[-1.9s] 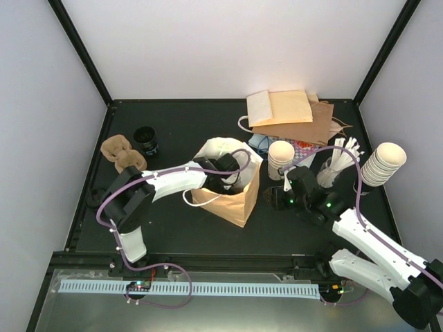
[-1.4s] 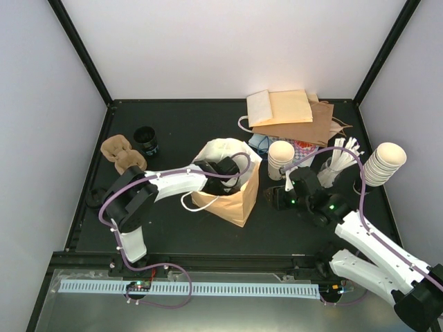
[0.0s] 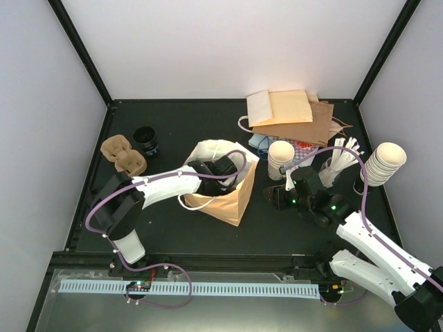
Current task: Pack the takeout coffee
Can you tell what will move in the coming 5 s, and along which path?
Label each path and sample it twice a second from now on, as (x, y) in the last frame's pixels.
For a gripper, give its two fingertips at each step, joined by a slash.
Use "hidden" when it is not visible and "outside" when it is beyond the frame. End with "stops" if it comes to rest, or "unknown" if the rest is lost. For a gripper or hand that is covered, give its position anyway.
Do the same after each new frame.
tan paper bag with white handles: (221, 182) (216, 181) (213, 181) (210, 181) (206, 185) (206, 184) (206, 182) (206, 181) (206, 181) (207, 167) (206, 152)
brown pulp cup carrier: hidden hidden hidden hidden hidden hidden hidden hidden hidden (210, 172) (206, 160)
robot's left gripper: (212, 201)/(234, 211) (211, 196)/(233, 205) (211, 178)/(235, 188) (205, 174)/(230, 183) (204, 180)/(229, 189) (201, 177)/(227, 186) (189, 151)/(217, 158) (146, 151)/(176, 151) (160, 167)/(183, 169) (177, 160)/(177, 160) (172, 148)/(172, 148)
robot's right gripper: (264, 192)/(279, 189) (259, 184)/(275, 179) (257, 173)/(272, 166) (254, 177)/(268, 169) (235, 170)/(249, 161) (233, 175)/(249, 168) (237, 175)/(253, 168) (240, 156)/(260, 151) (238, 155)/(256, 154) (239, 151)/(239, 151) (238, 136)/(238, 136)

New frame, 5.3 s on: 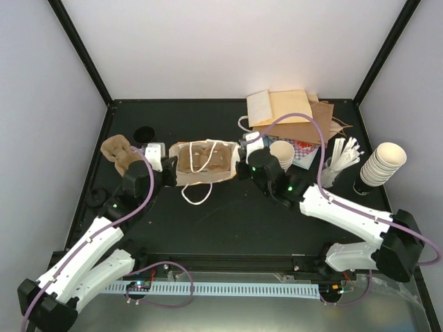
tan paper bag with white handles: (204, 163) (206, 154) (207, 146) (207, 135) (204, 126) stops
brown pulp cup carrier: (205, 160) (206, 156) (207, 151) (208, 147) hidden hidden hidden hidden hidden hidden hidden
robot's left gripper: (171, 157)/(176, 157) (175, 175)/(186, 176) (176, 161)/(188, 161) (175, 121)/(189, 118) (156, 110)/(181, 107) (150, 178)/(174, 174) (149, 174)/(172, 166) (140, 138)/(165, 132) (132, 132)/(155, 127) (131, 128)/(153, 125) (133, 129)/(150, 127)
robot's right gripper: (238, 151)/(241, 150) (231, 172)/(238, 168) (222, 144)/(231, 140) (224, 112)/(235, 108) (247, 141)/(266, 134) (256, 177)/(283, 169) (253, 185)/(279, 178) (254, 194)/(279, 185) (249, 194)/(272, 183) (247, 189)/(270, 177) (246, 185)/(270, 173)

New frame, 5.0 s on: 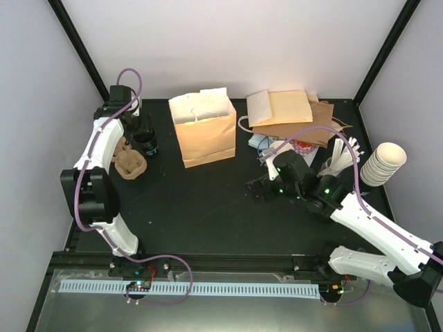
robot's left gripper: (133, 129)/(150, 127) (138, 132)/(148, 130) (147, 134)/(155, 133) (152, 135)/(156, 134) (153, 136)/(156, 135) (155, 136)/(155, 136) (152, 137)/(159, 136) (152, 138)/(156, 138) (155, 138)/(155, 138) (154, 137)/(154, 137) (149, 135)/(156, 135)
robot's right gripper: (246, 186)/(270, 173) (250, 183)/(274, 171) (251, 184)/(276, 172) (252, 185)/(277, 173) (253, 187)/(278, 175) stops

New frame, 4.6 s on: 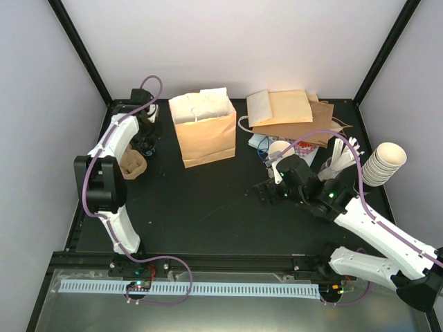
black printed coffee cup: (144, 142) (144, 142) (144, 142) (144, 142) (144, 142) (143, 142) (143, 142) (143, 142) (143, 142) (144, 142) (139, 125)
robot's left gripper: (153, 137)/(153, 137) (148, 134)/(156, 135) (150, 136)/(157, 137) (152, 137)/(154, 137) (150, 137)/(156, 137) (146, 137)/(152, 137) (148, 137)/(151, 137) (149, 138)/(151, 138) (149, 137)/(151, 137) (149, 135)/(150, 135) (142, 120)/(143, 120)

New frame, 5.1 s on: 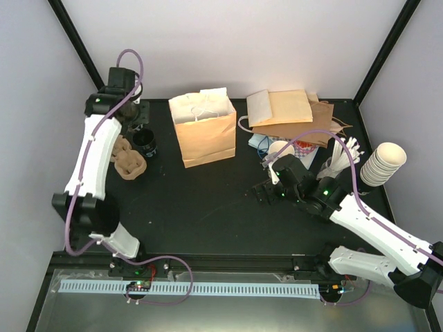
black printed coffee cup: (137, 119) (163, 193) (155, 214) (147, 229) (140, 222) (133, 216) (127, 212) (123, 212) (123, 214) (127, 208) (139, 197)
robot's left gripper: (138, 115)/(139, 115) (163, 176)/(165, 176) (194, 194)/(201, 196) (155, 194)/(183, 191) (126, 215)/(150, 200) (118, 219)/(136, 197) (128, 215)/(145, 195) (99, 212)/(117, 189) (103, 218)/(115, 194) (123, 206)/(126, 197) (132, 189)/(132, 189)
robot's right gripper: (252, 190)/(277, 178) (256, 182)/(282, 172) (254, 177)/(281, 169) (246, 181)/(271, 172) (244, 181)/(268, 171) (246, 181)/(271, 170) (245, 182)/(270, 170) (241, 180)/(266, 167) stops

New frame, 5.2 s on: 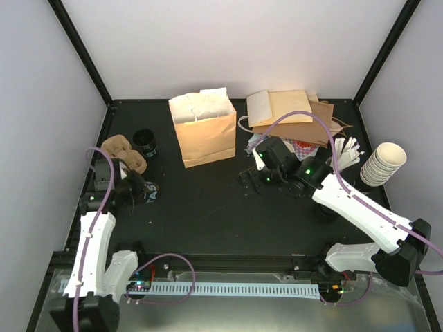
black printed coffee cup: (144, 192) (180, 189) (215, 186) (222, 186) stops
robot's left gripper: (144, 182)/(144, 182) (194, 177)/(195, 177) (227, 184)/(229, 185) (230, 188)/(240, 190) (227, 170)/(244, 174) (192, 173)/(216, 176) (182, 171)/(205, 175) (178, 170)/(201, 172) (177, 171)/(200, 173) stops
robot's right gripper: (239, 179)/(263, 167) (245, 180)/(270, 170) (276, 175)/(303, 175) (278, 178)/(305, 178) (282, 177)/(311, 179) (295, 189)/(323, 198) (311, 187)/(324, 195) (315, 188)/(328, 196) (317, 194)/(323, 198) (321, 196)/(322, 197) (325, 187)/(326, 188)

